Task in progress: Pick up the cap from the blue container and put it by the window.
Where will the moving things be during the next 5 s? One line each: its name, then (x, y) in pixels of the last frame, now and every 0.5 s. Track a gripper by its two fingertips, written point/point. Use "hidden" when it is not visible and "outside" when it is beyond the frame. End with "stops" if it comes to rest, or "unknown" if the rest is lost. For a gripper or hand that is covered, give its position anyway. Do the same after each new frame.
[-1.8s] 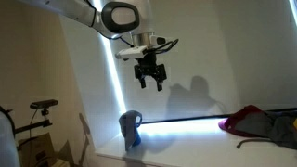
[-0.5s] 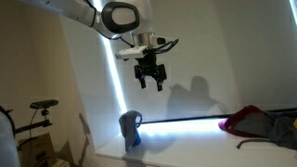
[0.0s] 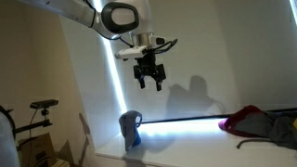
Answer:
gripper: (160, 90)/(144, 88) (134, 106)/(120, 108) (130, 109)/(115, 110) (122, 101)/(108, 102) (121, 101)/(107, 102) (131, 114)/(118, 114) (132, 109)/(120, 109) (135, 106)/(124, 106) (140, 108)/(129, 108) (138, 110)/(126, 109) (135, 112)/(124, 110)

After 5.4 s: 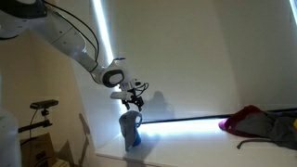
gripper: (140, 110)/(129, 109) (140, 110)/(129, 109) (140, 111)/(129, 109) (135, 112)/(127, 110) (134, 111)/(131, 110) (134, 111)/(133, 110) (139, 109)/(132, 108) (144, 106)/(134, 105) (144, 111)/(134, 110) (144, 114)/(134, 111) (137, 106)/(132, 103)

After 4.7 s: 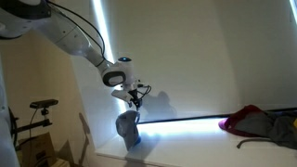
gripper: (138, 110)/(131, 107) (140, 109)/(135, 105) (141, 107)/(131, 102) (141, 108)/(130, 102) (141, 113)/(131, 107) (142, 115)/(131, 109) (142, 116)/(131, 109) (146, 121)/(136, 114) (138, 120)/(127, 112) (138, 120)/(128, 112) (142, 116)/(132, 109)

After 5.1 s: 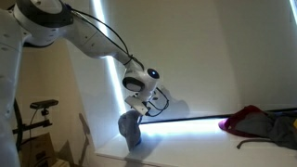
gray baseball cap: (130, 128) (129, 128) (130, 127) (126, 120) (135, 106) (151, 89) (167, 71) (207, 92) (224, 115) (227, 125) (229, 123)
gripper: (142, 116)/(132, 109) (139, 116)/(133, 111) (138, 112)/(137, 111) (128, 107)/(128, 106) (111, 86)/(111, 86) (126, 60)/(125, 60) (162, 53)/(161, 52) (200, 70)/(199, 69) (225, 91)/(225, 88) (209, 92)/(210, 83) (210, 92)/(210, 81)

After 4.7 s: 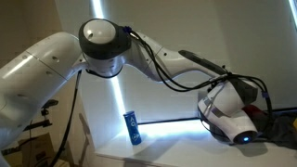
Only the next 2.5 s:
gray baseball cap: (225, 123) (232, 123) (221, 118) (208, 113) (207, 118) (216, 131)
gripper: (209, 91)/(210, 81) (212, 93)/(210, 80) (201, 82)/(193, 69) (193, 81)/(184, 70) (193, 89)/(186, 79) (177, 106)/(174, 95)

